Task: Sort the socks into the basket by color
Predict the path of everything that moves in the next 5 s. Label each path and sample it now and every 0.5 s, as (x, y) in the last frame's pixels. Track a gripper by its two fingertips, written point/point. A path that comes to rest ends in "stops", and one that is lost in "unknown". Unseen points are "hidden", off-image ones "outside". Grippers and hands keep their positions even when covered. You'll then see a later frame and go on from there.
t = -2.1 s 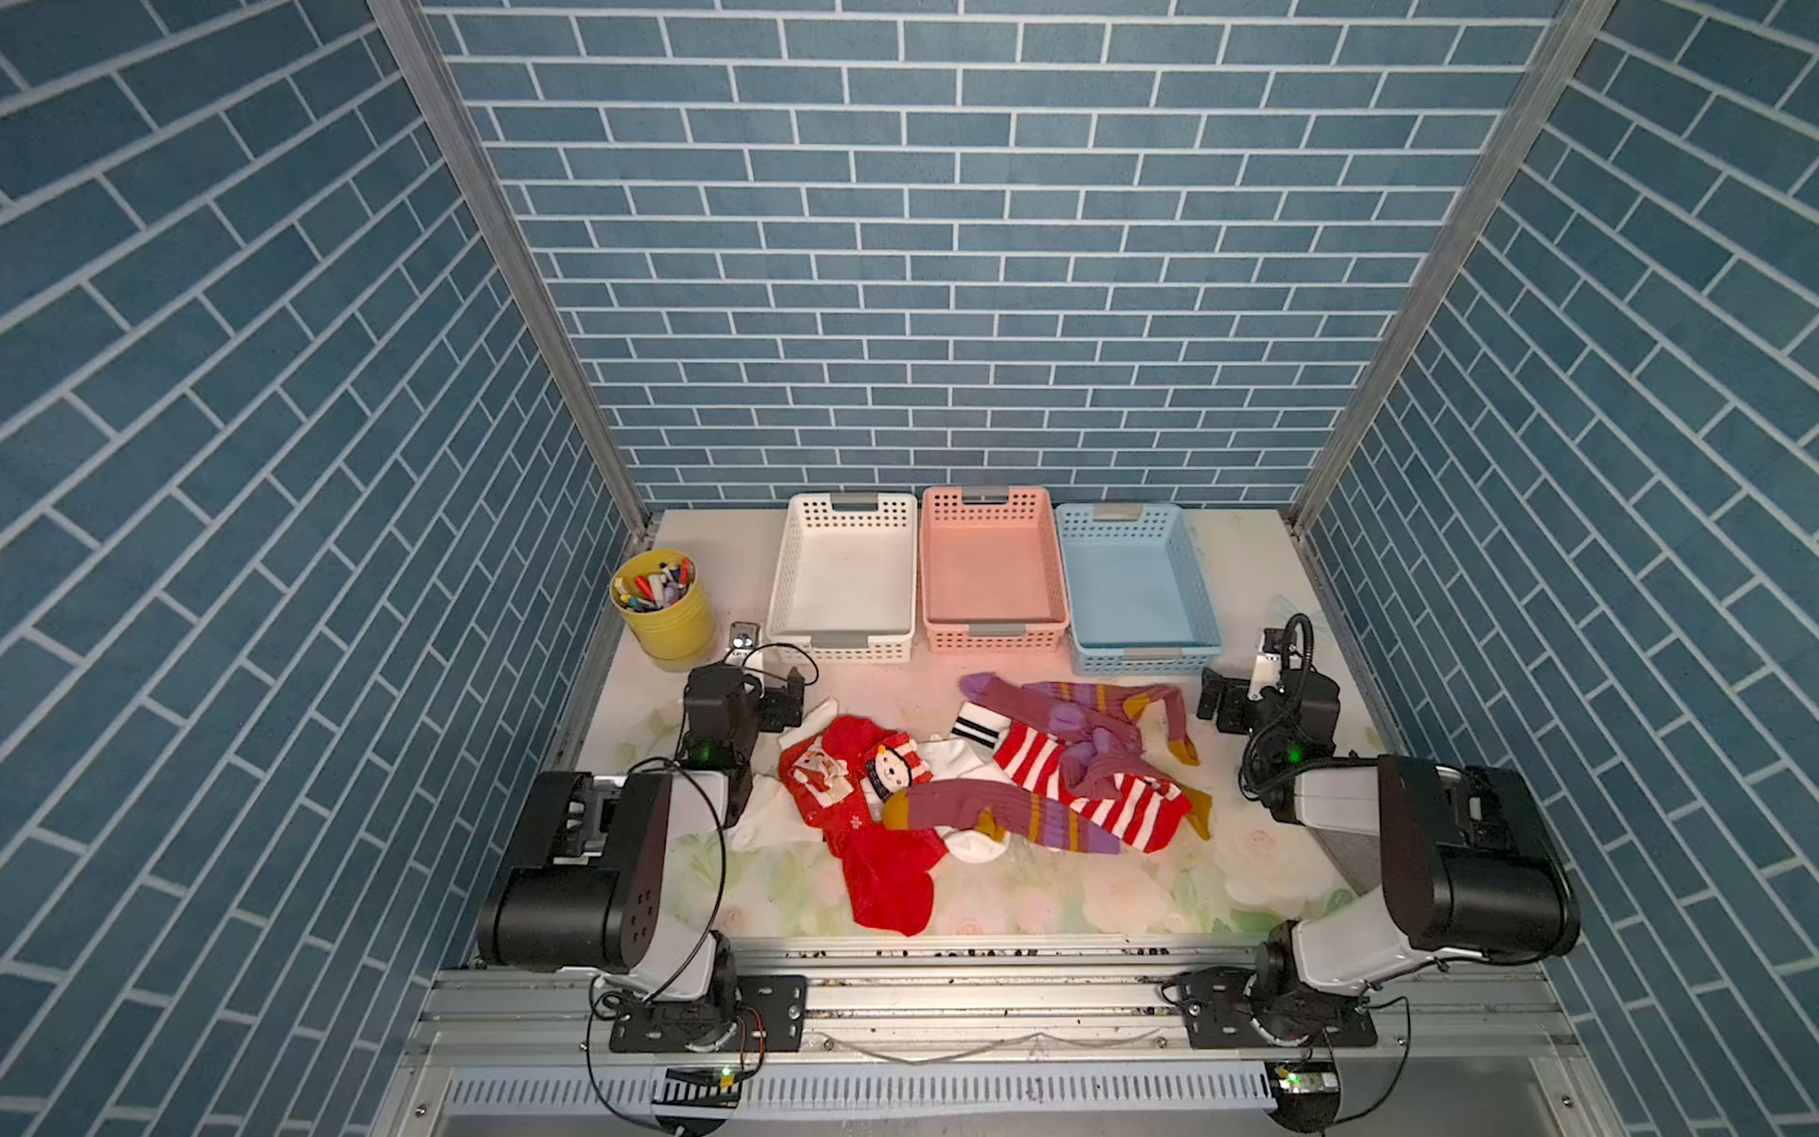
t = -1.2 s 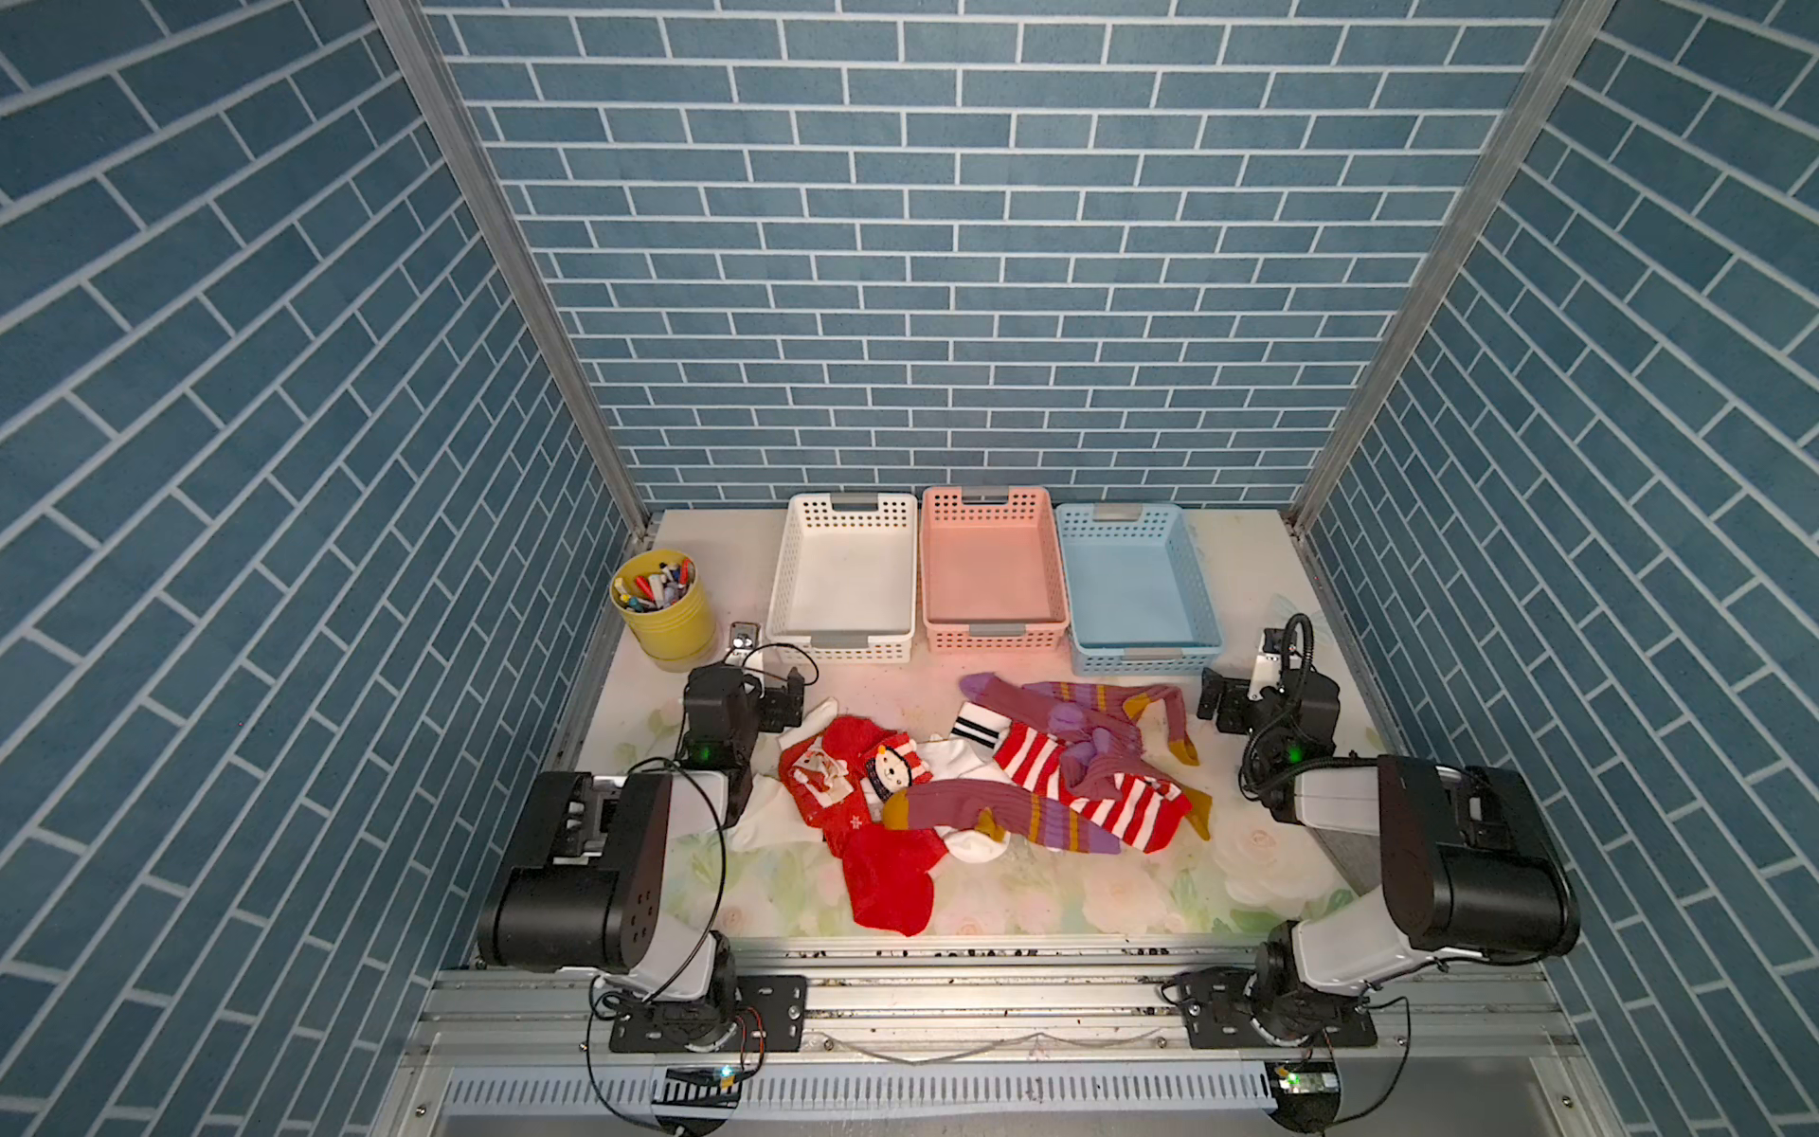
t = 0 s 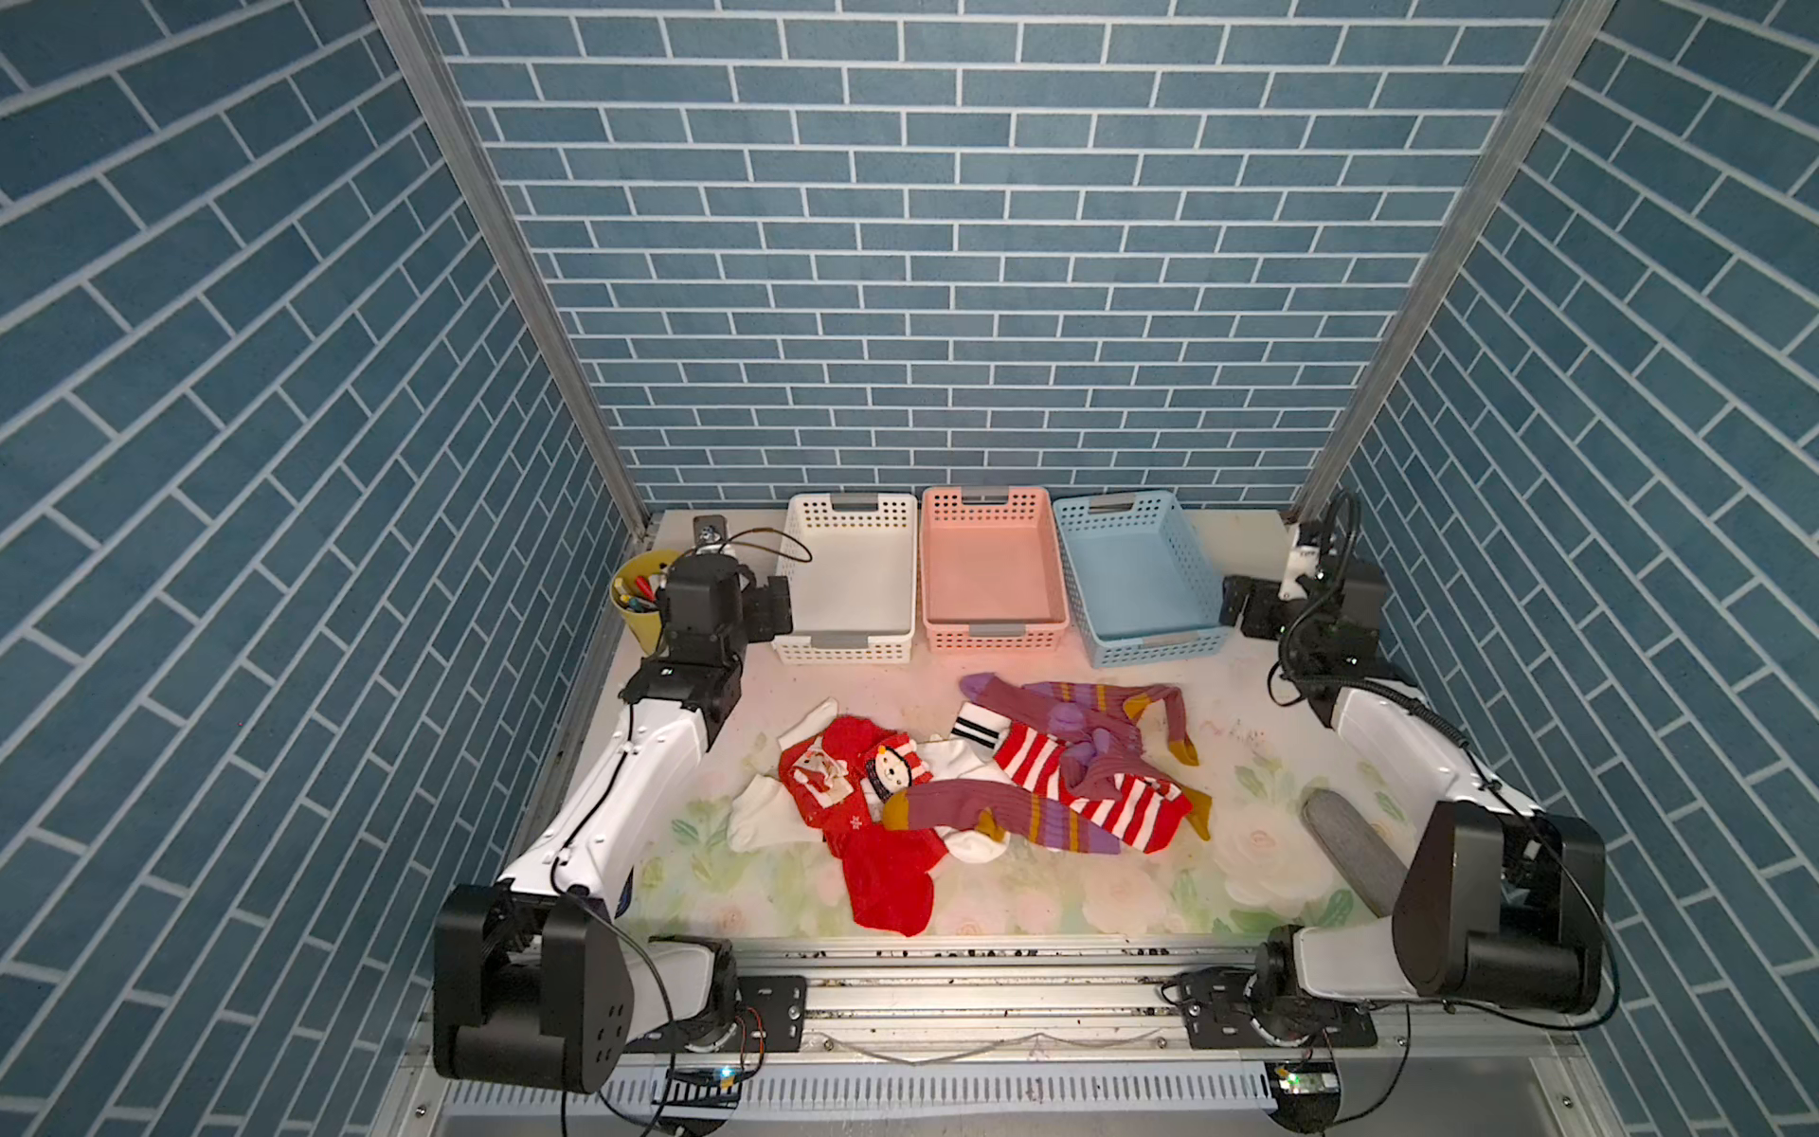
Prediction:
red and white striped sock: (1074, 785) (1074, 785) (1074, 785) (1074, 785) (1074, 785) (1074, 785) (1074, 785) (1074, 785) (1046, 738) (1004, 656) (985, 565)
robot's left gripper: (696, 587)/(773, 581) (737, 603)/(818, 602) (776, 611)/(855, 616) (814, 629)/(890, 643) (806, 637)/(883, 650) (805, 641)/(882, 653) (802, 641)/(879, 654) (799, 640)/(877, 653) (797, 640)/(876, 653) (796, 643)/(875, 655) (787, 652)/(867, 661)
robot's right gripper: (1224, 583)/(1294, 592) (1185, 594)/(1252, 601) (1134, 632)/(1191, 631) (1061, 694)/(1112, 679) (1021, 768)/(1064, 748) (996, 771)/(1035, 752) (994, 763)/(1024, 750) (1010, 756)/(1011, 755) (1008, 706)/(1009, 705) (995, 615)/(997, 614) (986, 513)/(988, 512)

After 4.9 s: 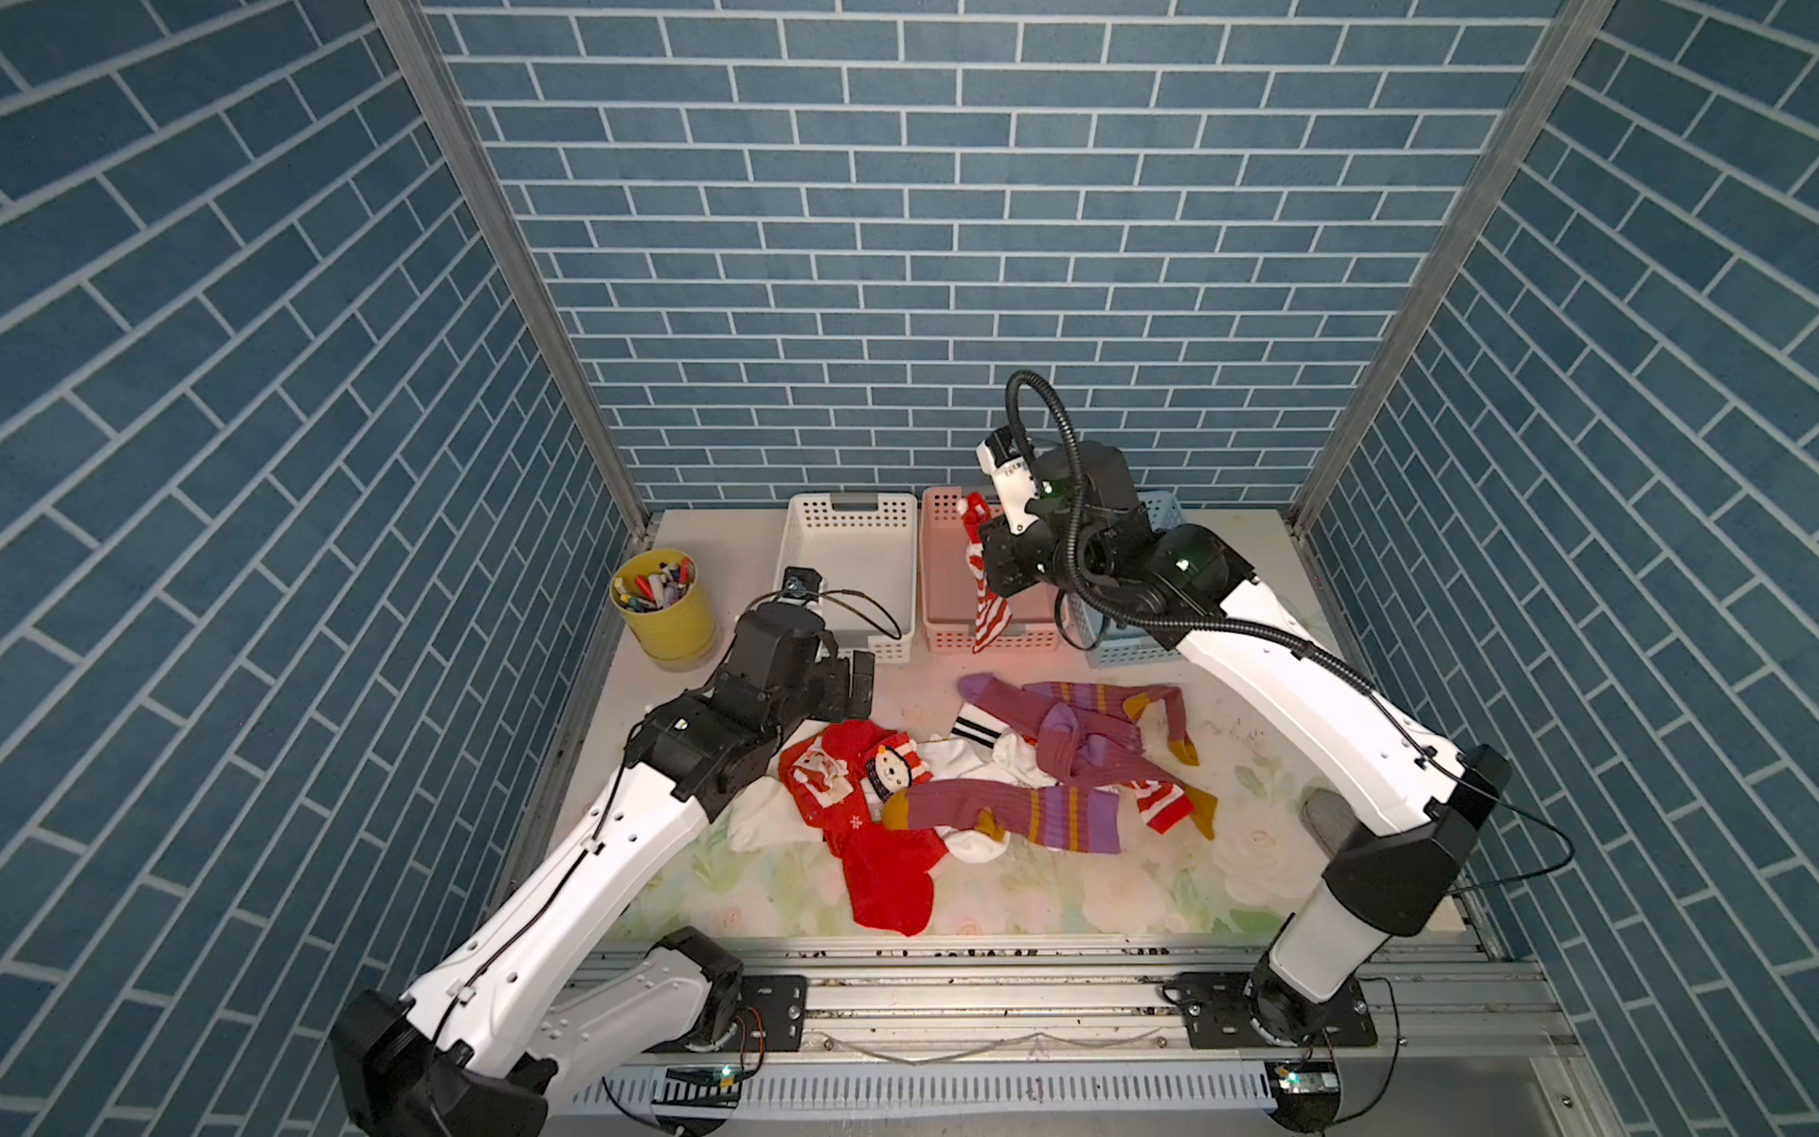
red and white striped sock: (983, 574) (992, 526) (997, 568) (975, 580) stops
robot's left gripper: (789, 651)/(868, 661) (782, 657)/(863, 665) (781, 658)/(862, 667) (784, 659)/(864, 668) (819, 695)/(893, 704) (875, 709)/(947, 725) (945, 698)/(1014, 724) stops
robot's right gripper: (982, 531)/(984, 530) (985, 479)/(986, 479) (982, 517)/(999, 513) (988, 539)/(1015, 531) (1020, 589)/(1050, 582) (1059, 654)/(1092, 648) (1112, 703)/(1147, 700) (1159, 780)/(1195, 782) (1168, 813)/(1200, 816) (1164, 807)/(1191, 810) (1173, 805)/(1175, 805)

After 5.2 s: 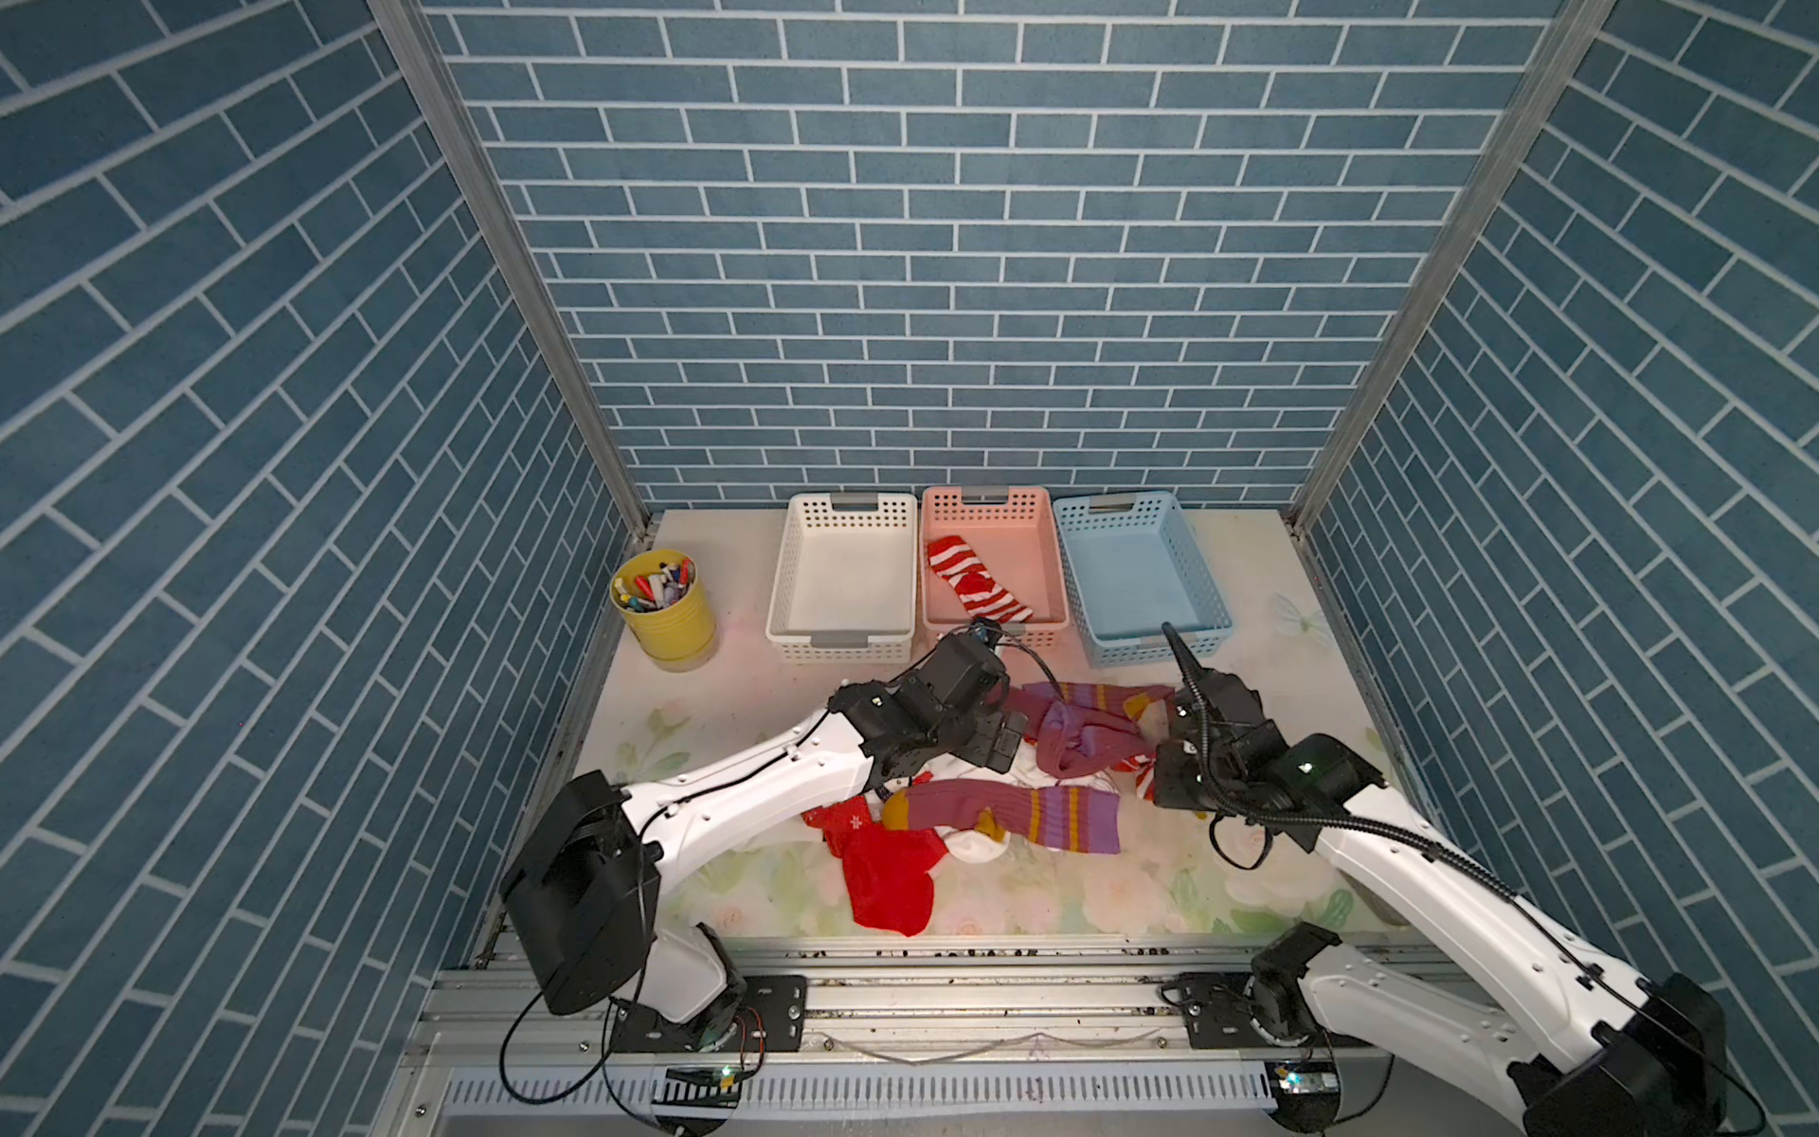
red and white striped sock: (1128, 770) (1090, 688) (1036, 604) (999, 564) (977, 558) (974, 574) stops
robot's left gripper: (949, 699)/(1017, 729) (917, 683)/(989, 713) (883, 694)/(957, 722) (861, 702)/(937, 727) (841, 707)/(919, 731) (839, 708)/(917, 732) (842, 712)/(919, 736) (860, 719)/(934, 745) (912, 737)/(979, 764) (966, 738)/(1024, 765) (995, 743)/(1041, 766)
robot's right gripper: (1167, 775)/(1168, 776) (1142, 666)/(1143, 666) (1082, 558)/(1084, 557) (1027, 491)/(1028, 490) (1008, 494)/(1009, 494) (1002, 517)/(1010, 516) (1002, 534)/(1025, 532) (1037, 582)/(1062, 580) (1072, 621)/(1100, 620) (1112, 629)/(1141, 630) (1131, 633)/(1154, 635)

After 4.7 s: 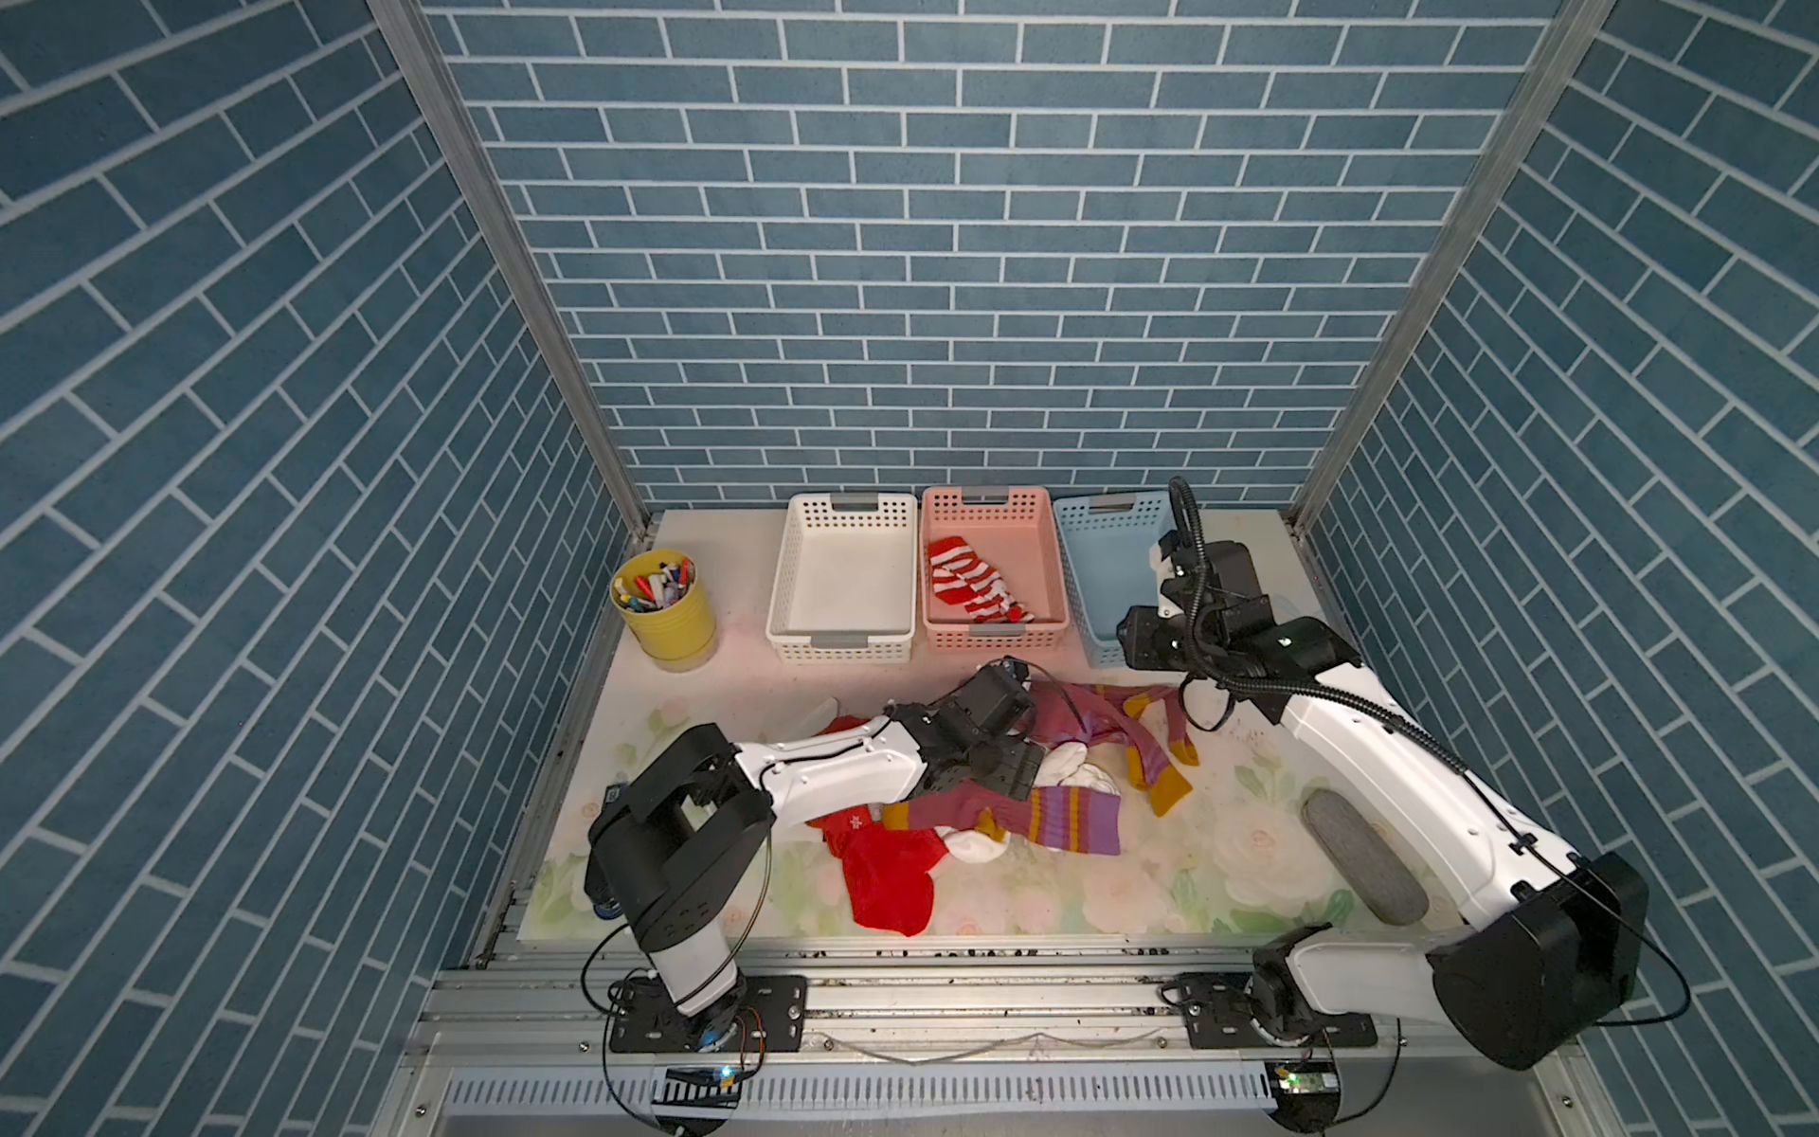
white sock: (1037, 762) (1037, 762) (1036, 762) (1032, 760) (1008, 738) (958, 688) (896, 621) (855, 604) (837, 616) (836, 617) hidden
robot's left gripper: (978, 739)/(1034, 766) (1002, 744)/(1040, 763) (1008, 747)/(1025, 755) (1009, 749)/(1011, 750) (990, 716)/(992, 716) (935, 663)/(936, 664) (875, 606)/(876, 607) (844, 565)/(852, 565) (830, 567)/(859, 566) (832, 606)/(866, 604) (856, 640)/(892, 639)
robot's right gripper: (1120, 629)/(1148, 631) (1132, 641)/(1154, 642) (1133, 648)/(1155, 650) (1135, 649)/(1156, 651) (1121, 658)/(1140, 659) (1106, 655)/(1125, 656) (1100, 671)/(1117, 670) (1085, 687)/(1102, 685) (1077, 695)/(1094, 692) (1081, 743)/(1098, 741) (1092, 773)/(1108, 773)

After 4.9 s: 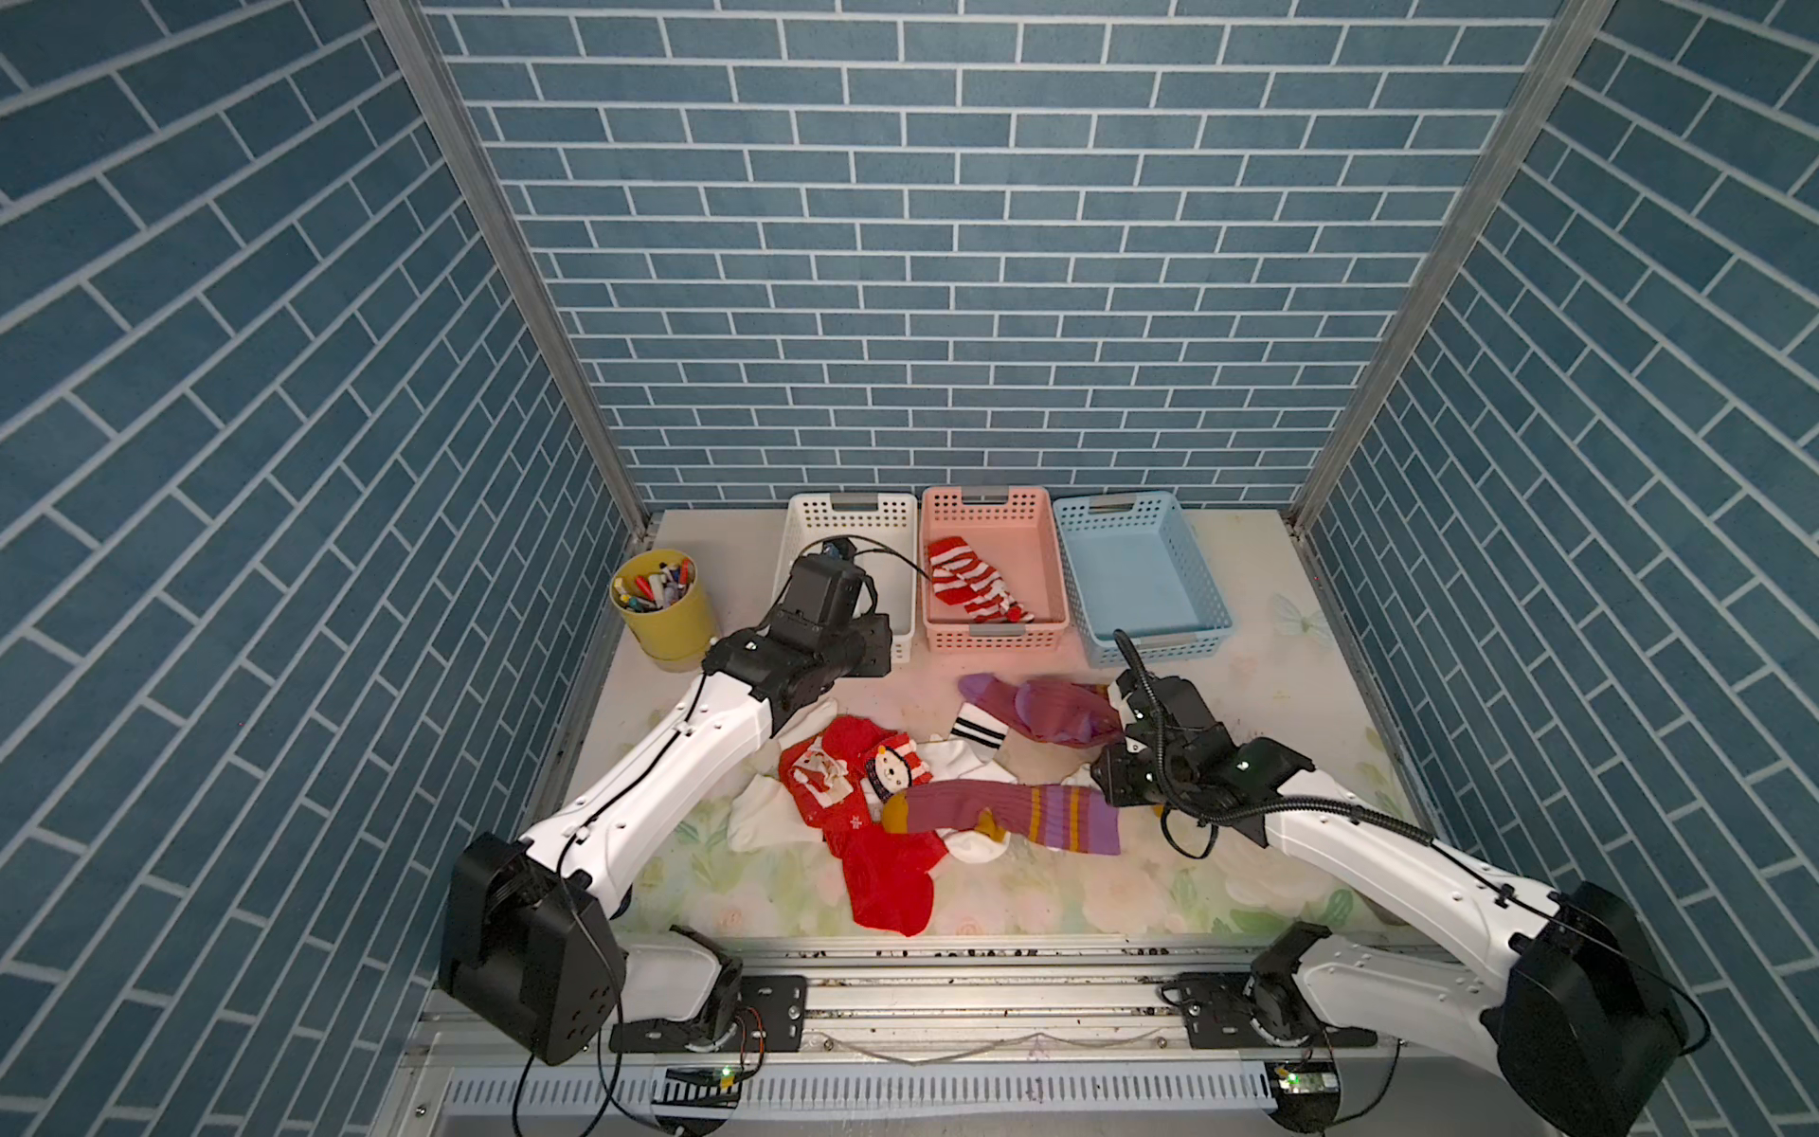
white sock: (1083, 785) (1083, 785) (1083, 785) (1083, 785) (1085, 761) (1088, 722) (1032, 640) (950, 583) (889, 572) (875, 595) (888, 607)
robot's left gripper: (854, 634)/(890, 634) (857, 660)/(894, 659) (855, 660)/(892, 660) (850, 664)/(888, 663) (842, 665)/(882, 664) (838, 666)/(879, 665) (827, 670)/(871, 669) (806, 698)/(852, 696) (797, 708)/(844, 705) stops
robot's right gripper: (1092, 771)/(1108, 771) (1095, 782)/(1113, 781) (1095, 787)/(1115, 787) (1102, 789)/(1106, 789) (1107, 765)/(1108, 765) (1106, 703)/(1106, 703) (1054, 622)/(1055, 622) (969, 565)/(970, 564) (892, 540)/(893, 540) (869, 572)/(877, 569) (885, 586)/(903, 581)

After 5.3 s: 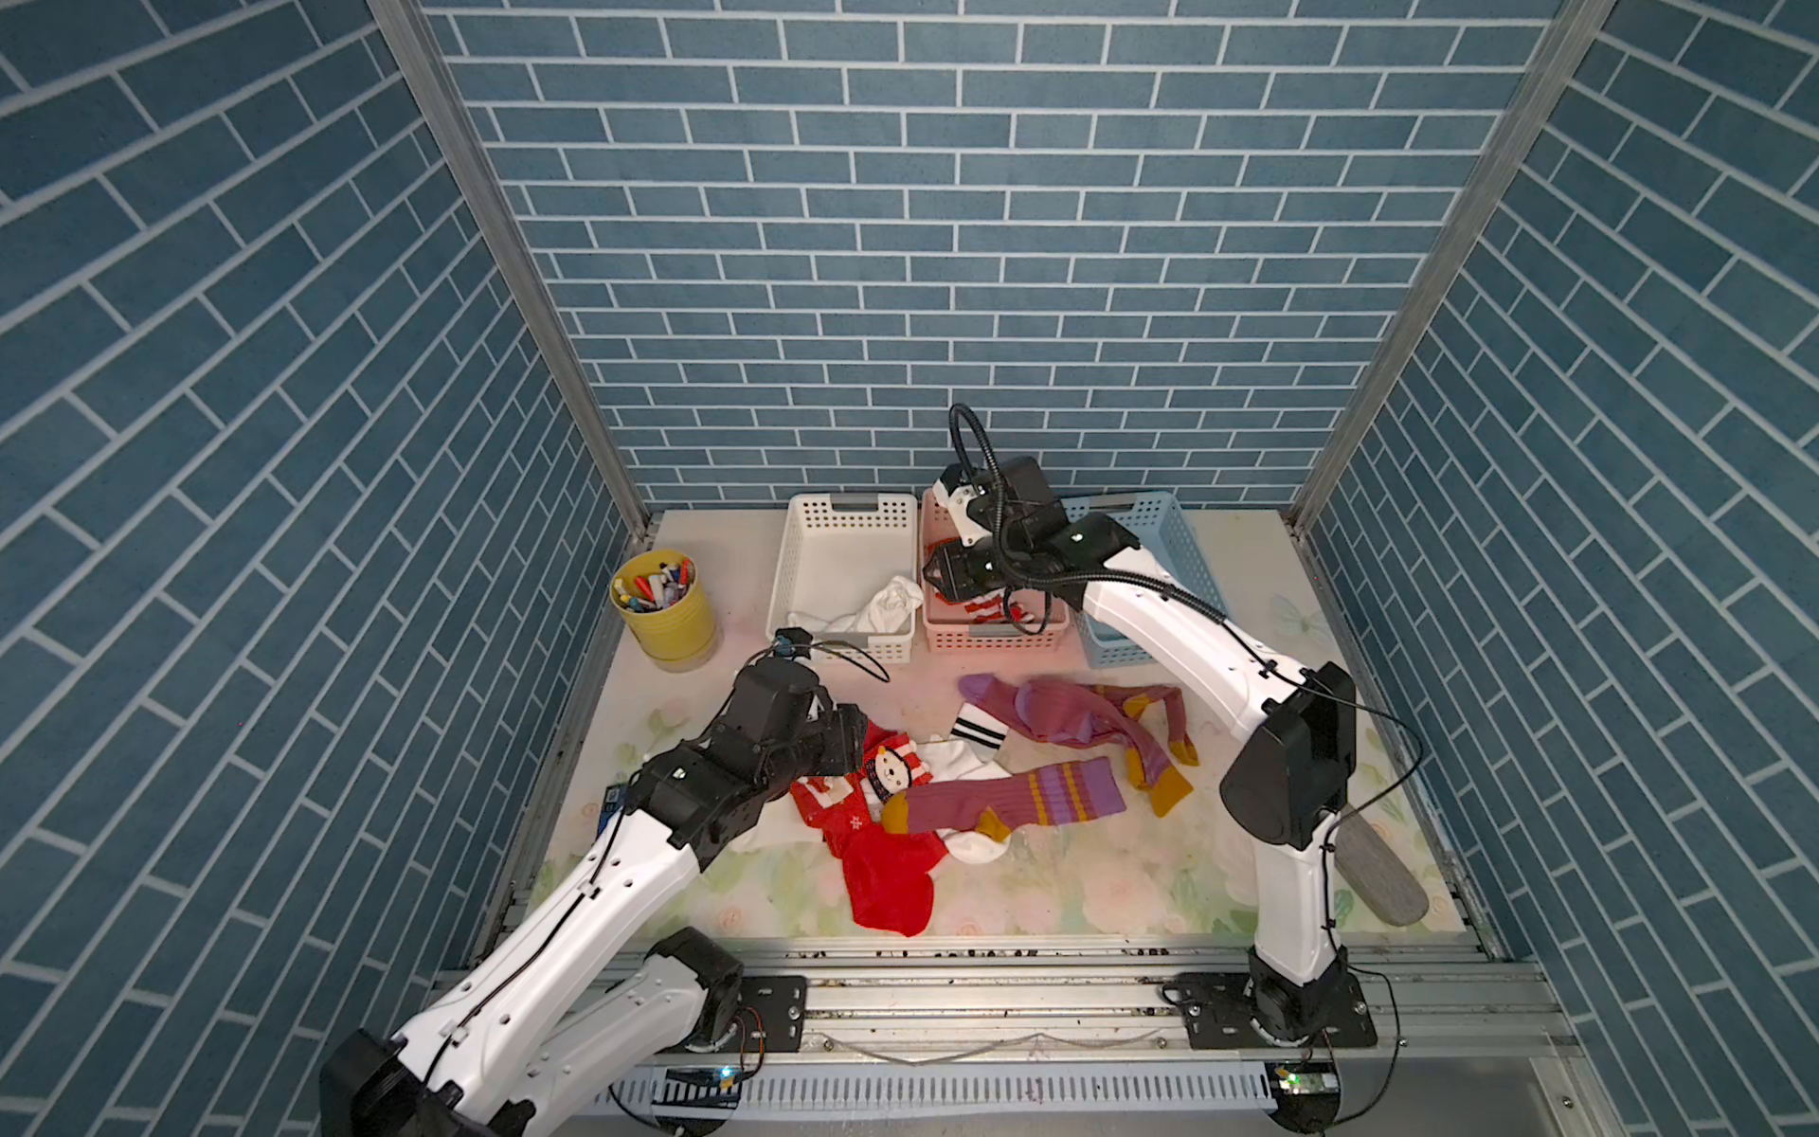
robot's left gripper: (817, 721)/(866, 719) (825, 722)/(874, 722) (815, 726)/(865, 726) (813, 727)/(863, 727) (812, 728)/(863, 728) (840, 736)/(892, 741) (915, 742)/(965, 756) (999, 702)/(1051, 720) (1042, 696)/(1090, 717) (1053, 703)/(1085, 718) (1066, 712)/(1074, 716)
robot's right gripper: (923, 575)/(947, 567) (908, 575)/(915, 573) (904, 591)/(907, 590) (881, 609)/(887, 607) (868, 616)/(876, 613) (933, 588)/(944, 584) (1052, 621)/(1070, 619) (1140, 640)/(1172, 641) (1188, 659)/(1223, 664) stops

